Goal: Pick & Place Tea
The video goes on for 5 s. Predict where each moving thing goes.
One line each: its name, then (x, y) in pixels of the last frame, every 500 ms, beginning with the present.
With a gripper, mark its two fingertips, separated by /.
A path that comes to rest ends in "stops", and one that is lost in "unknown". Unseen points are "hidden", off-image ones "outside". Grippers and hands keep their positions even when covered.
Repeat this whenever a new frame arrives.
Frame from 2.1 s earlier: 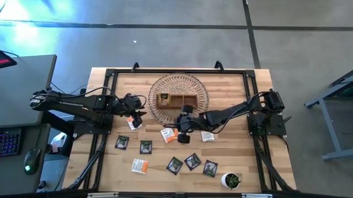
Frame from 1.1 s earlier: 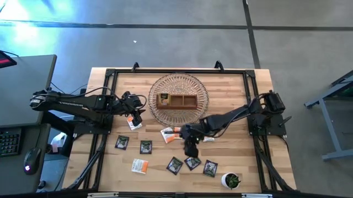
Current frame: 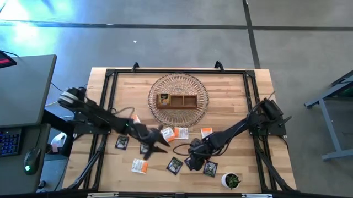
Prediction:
dark tea packet: (192, 162) (192, 162) (192, 162) hidden hidden hidden (180, 132) hidden hidden hidden hidden
dark tea packet: (175, 166) (175, 166) (175, 166) hidden hidden hidden (167, 158) stops
robot's left gripper: (170, 148)/(168, 154) (180, 161)/(178, 167) (180, 160)/(178, 166) (182, 160)/(181, 166) (183, 158)/(182, 163) (177, 155)/(176, 161) (167, 141)/(167, 147) (161, 129)/(162, 135) (158, 119)/(160, 124) (130, 109)/(134, 113) (123, 112)/(127, 116)
robot's right gripper: (199, 162)/(202, 158) (199, 162)/(203, 158) (195, 160)/(199, 157) (194, 161)/(197, 158) (186, 162)/(189, 159) (188, 158)/(189, 158) (184, 132)/(184, 132) (181, 96)/(181, 95) (179, 96)/(179, 96) (179, 99)/(179, 95) (172, 103)/(172, 97)

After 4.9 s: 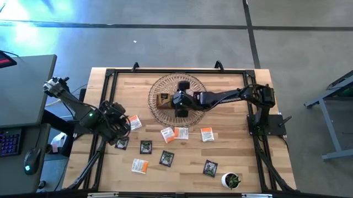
wooden tea organizer: (177, 102) (177, 102) (177, 102) (177, 102) (177, 102) (177, 100) (178, 98) (178, 96) (178, 94) stops
robot's right gripper: (175, 100)/(175, 94) (169, 120)/(168, 115) (175, 109)/(175, 108) (176, 103)/(176, 103) (173, 103)/(173, 103) (175, 107)/(175, 107) (175, 104)/(175, 104) (174, 102)/(174, 102) (173, 96)/(173, 96) (178, 81)/(178, 81) (170, 87)/(170, 87)

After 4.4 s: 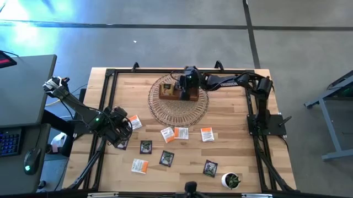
robot's left gripper: (126, 116)/(130, 120) (126, 116)/(130, 120) (128, 116)/(131, 119) (144, 129)/(146, 135) (156, 150)/(157, 156) (160, 163)/(159, 169) (161, 160)/(160, 165) (162, 169)/(159, 175) (163, 173)/(160, 178) (166, 165)/(164, 171) (166, 165)/(165, 170)
robot's right gripper: (177, 84)/(177, 84) (172, 81)/(172, 81) (167, 131)/(167, 129) (170, 151)/(170, 145) (171, 155)/(172, 151) (170, 159)/(171, 154) (170, 161)/(171, 157) (170, 160)/(170, 156) (169, 158)/(170, 153) (170, 159)/(171, 155) (171, 157)/(172, 154)

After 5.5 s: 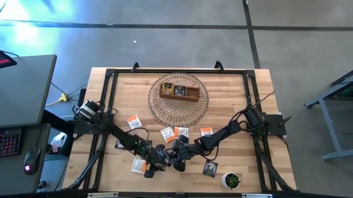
dark tea packet: hidden (172, 130) hidden hidden hidden (180, 91) stops
robot's left gripper: (166, 165)/(165, 170) (159, 152)/(158, 157) (153, 138)/(153, 144) (152, 134)/(153, 140) (150, 133)/(151, 138) (147, 132)/(149, 137) (146, 147)/(146, 153) (144, 147)/(145, 153) (144, 145)/(144, 151) stops
robot's right gripper: (171, 155)/(171, 154) (175, 127)/(175, 126) (179, 89)/(179, 89) (180, 87)/(180, 87) (178, 90)/(178, 88) (164, 110)/(164, 106) (154, 134)/(154, 131) (148, 141)/(149, 138) (149, 139)/(151, 136) (148, 139)/(149, 137) (148, 135)/(149, 131)

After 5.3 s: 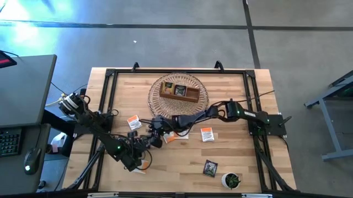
robot's left gripper: (143, 143)/(144, 149) (145, 141)/(146, 146) (145, 141)/(146, 146) (146, 138)/(147, 143) (144, 138)/(146, 144) (144, 138)/(146, 143) (143, 138)/(145, 143) (140, 137)/(143, 142) stops
robot's right gripper: (148, 139)/(149, 134) (149, 140)/(150, 137) (152, 137)/(153, 134) (152, 136)/(152, 136) (162, 115)/(162, 115) (174, 87)/(174, 87) (176, 88)/(176, 88) (179, 91)/(179, 91) (179, 87)/(179, 87) stops

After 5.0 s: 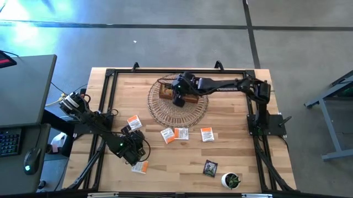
dark tea packet: hidden hidden hidden hidden (132, 141) (144, 142) (150, 142) (152, 141) (153, 141) stops
robot's left gripper: (140, 136)/(143, 141) (140, 136)/(143, 141) (125, 132)/(129, 136) (123, 146)/(126, 149) (130, 144)/(133, 148) (143, 144)/(145, 149) (153, 145)/(154, 150) (146, 147)/(147, 152) (148, 146)/(149, 151) (149, 142)/(151, 147) (149, 143)/(151, 147)
robot's right gripper: (177, 89)/(177, 89) (179, 90)/(180, 88) (169, 105)/(170, 99) (164, 130)/(164, 125) (161, 128)/(162, 123) (160, 126)/(160, 121) (159, 132)/(160, 127) (156, 137)/(157, 132) (157, 139)/(157, 134) (156, 140)/(157, 136) (156, 137)/(157, 133)

